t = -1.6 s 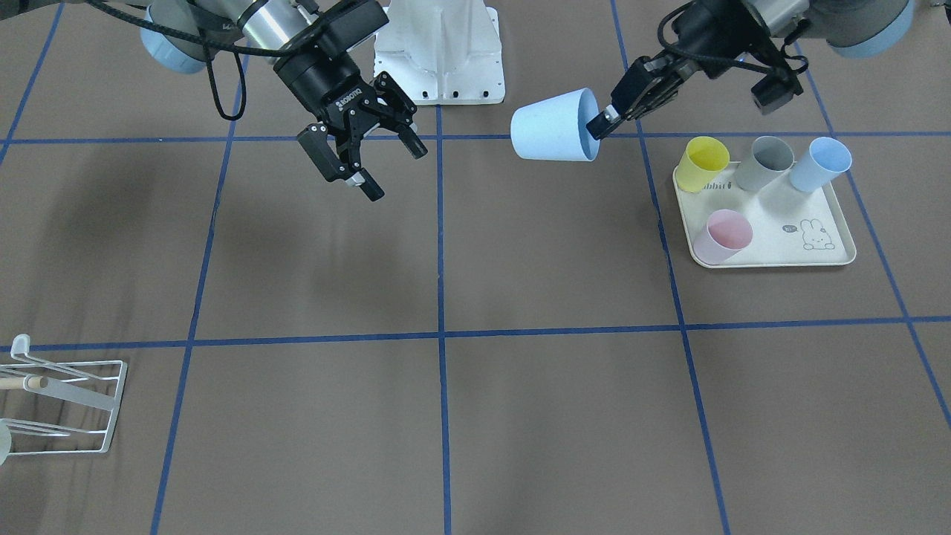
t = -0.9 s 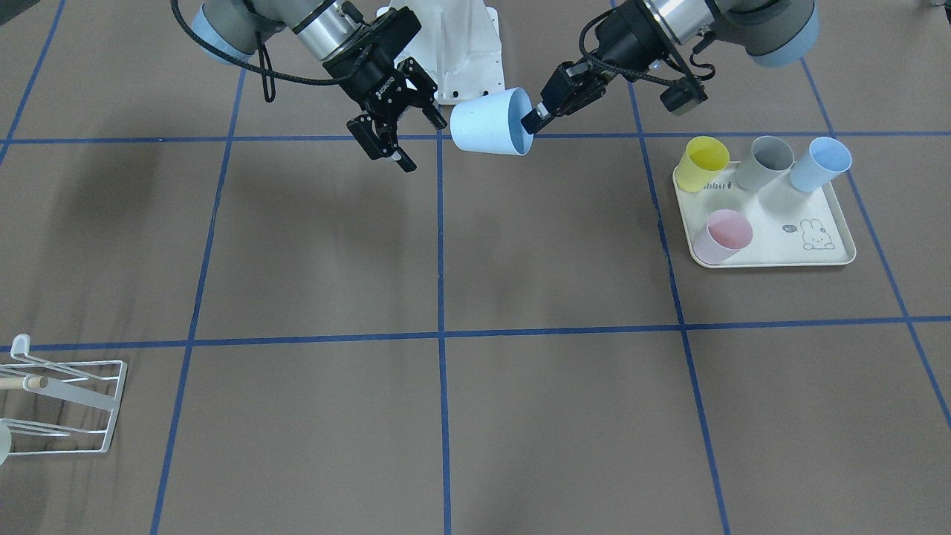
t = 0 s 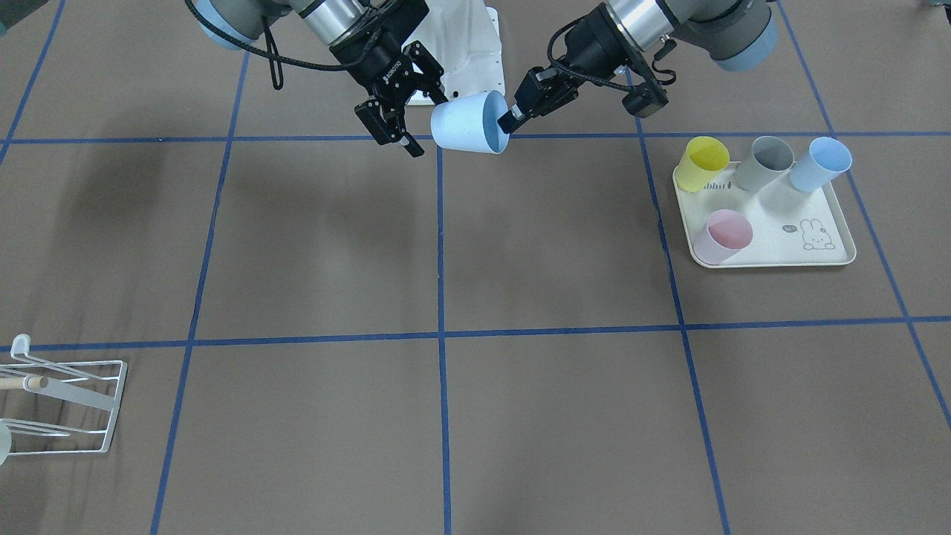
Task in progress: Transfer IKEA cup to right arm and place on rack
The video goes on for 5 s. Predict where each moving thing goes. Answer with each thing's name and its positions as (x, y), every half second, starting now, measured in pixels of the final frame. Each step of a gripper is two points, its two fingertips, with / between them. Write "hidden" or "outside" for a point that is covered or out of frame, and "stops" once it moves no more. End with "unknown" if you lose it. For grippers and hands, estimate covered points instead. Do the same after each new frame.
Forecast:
light blue cup: (471, 123) (465, 116) (458, 109) (455, 106) (455, 106) (456, 109) (449, 106) (438, 99) (422, 96) (295, 173) (169, 250)
robot's left gripper: (504, 129)/(503, 129) (497, 119)/(496, 119) (490, 115)/(489, 114) (485, 113)/(485, 112) (485, 113)/(484, 113) (485, 113)/(484, 113) (482, 108)/(481, 108) (499, 106)/(474, 94) (565, 124)/(528, 103) (635, 157)/(596, 132) (646, 163)/(605, 137)
robot's right gripper: (448, 115)/(421, 155) (448, 116)/(420, 155) (450, 113)/(423, 153) (454, 105)/(427, 145) (455, 103)/(429, 142) (455, 108)/(435, 140) (452, 107)/(432, 138) (449, 105)/(429, 135) (428, 97)/(407, 126) (374, 141)/(341, 169) (199, 230)/(149, 258)

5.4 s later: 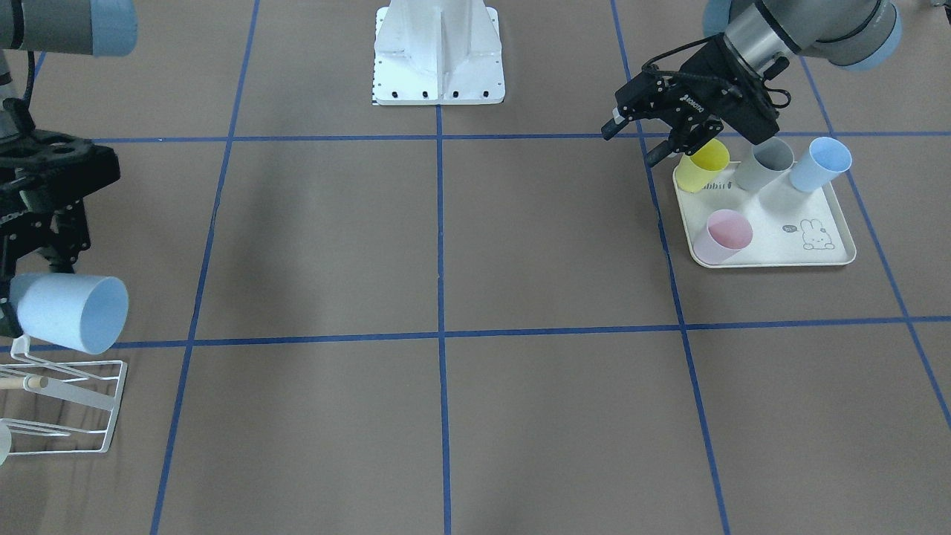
robot's right gripper: (59, 302)/(8, 337) outside outside outside outside outside outside outside outside outside outside

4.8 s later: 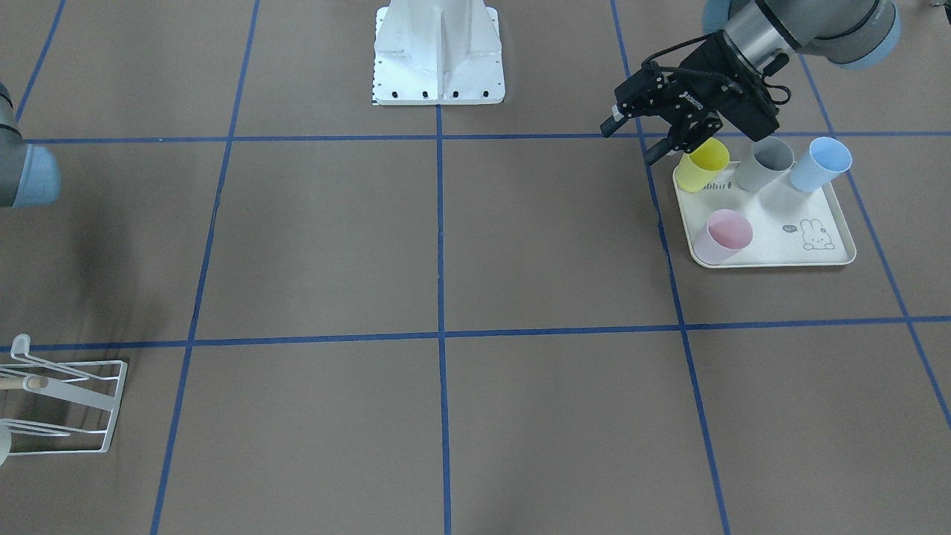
robot's left gripper: (644, 160)/(604, 134) (644, 160)/(604, 134) (644, 159)/(603, 132) (643, 159)/(603, 132) (643, 158)/(603, 131) (643, 158)/(603, 131) (643, 158)/(603, 131) (644, 158)/(604, 131) (646, 154)/(606, 126) (722, 168)/(677, 137) (815, 193)/(759, 167)
robot's right gripper: outside outside outside outside outside outside outside outside outside outside (47, 287)/outside

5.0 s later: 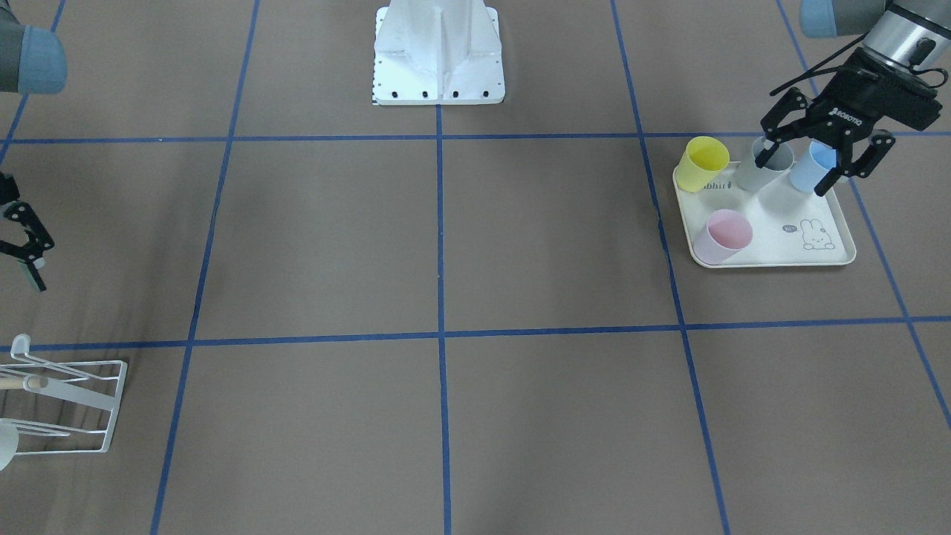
pink cup: (722, 236) (722, 236) (722, 236) (722, 236) (722, 236) (721, 235) (718, 232) (701, 208) (667, 160) (625, 115) (544, 82)
robot's left gripper: (813, 192)/(758, 166) (820, 214)/(764, 191) (801, 238)/(748, 218) (784, 249)/(741, 232) (762, 246)/(736, 235) (750, 242)/(743, 240) (747, 240)/(744, 239) (750, 229)/(749, 228) (743, 193)/(742, 192) (666, 121)/(665, 120) (576, 84)/(575, 84)
robot's right gripper: (39, 291)/outside (166, 245)/(102, 289) (219, 227)/(168, 276) (224, 223)/(175, 273) (224, 224)/(175, 273) (225, 223)/(177, 272) (226, 222)/(178, 272) (241, 212)/(197, 261) (297, 186)/(264, 236) (387, 152)/(364, 201) (441, 122)/(422, 169)

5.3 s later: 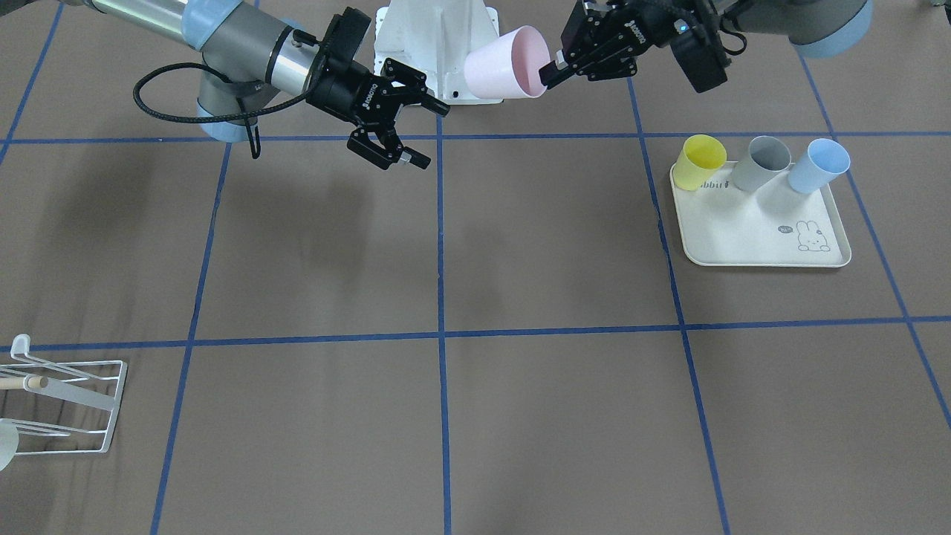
pink cup: (504, 65) (475, 73) (462, 84) (460, 90) (460, 93) (461, 93) (462, 92) (460, 91) (444, 108) (402, 166) (360, 224)
robot's left gripper: (543, 81)/(542, 80) (511, 89)/(510, 89) (498, 100)/(497, 99) (495, 105)/(494, 104) (496, 109)/(495, 108) (496, 111)/(495, 110) (497, 107)/(490, 102) (535, 118)/(497, 83) (586, 132)/(547, 95) (608, 145)/(568, 109) (612, 146)/(572, 110)
robot's right gripper: (448, 114)/(430, 162) (452, 97)/(436, 145) (454, 88)/(439, 137) (454, 85)/(439, 134) (454, 82)/(440, 130) (457, 88)/(447, 124) (457, 87)/(447, 122) (453, 89)/(443, 123) (451, 84)/(440, 118) (434, 114)/(415, 147) (369, 204)/(336, 234)

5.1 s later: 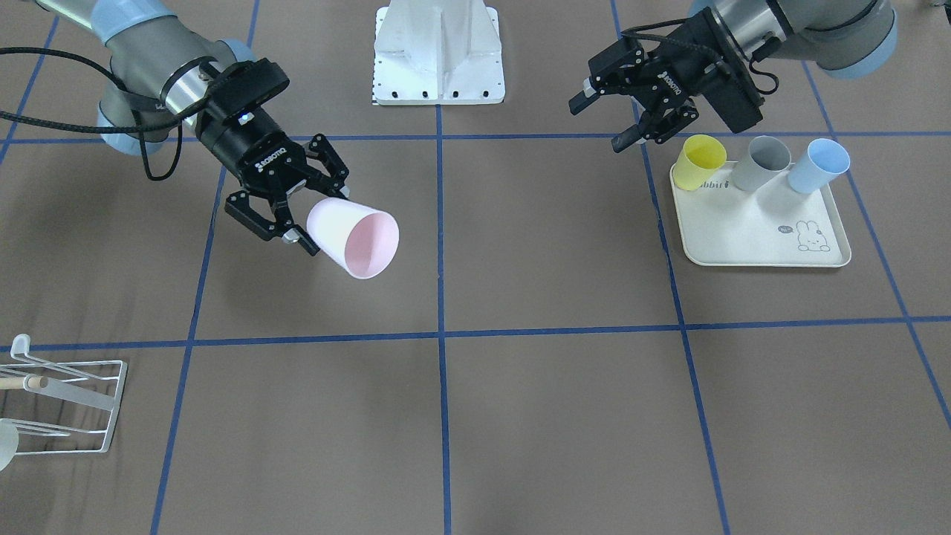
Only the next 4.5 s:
pink cup: (351, 236) (238, 292) (126, 349) (14, 405) hidden hidden hidden (0, 424) stops
robot's right gripper: (349, 226)/(313, 255) (227, 317)/(173, 344) (87, 363)/(26, 390) outside outside outside outside outside outside outside

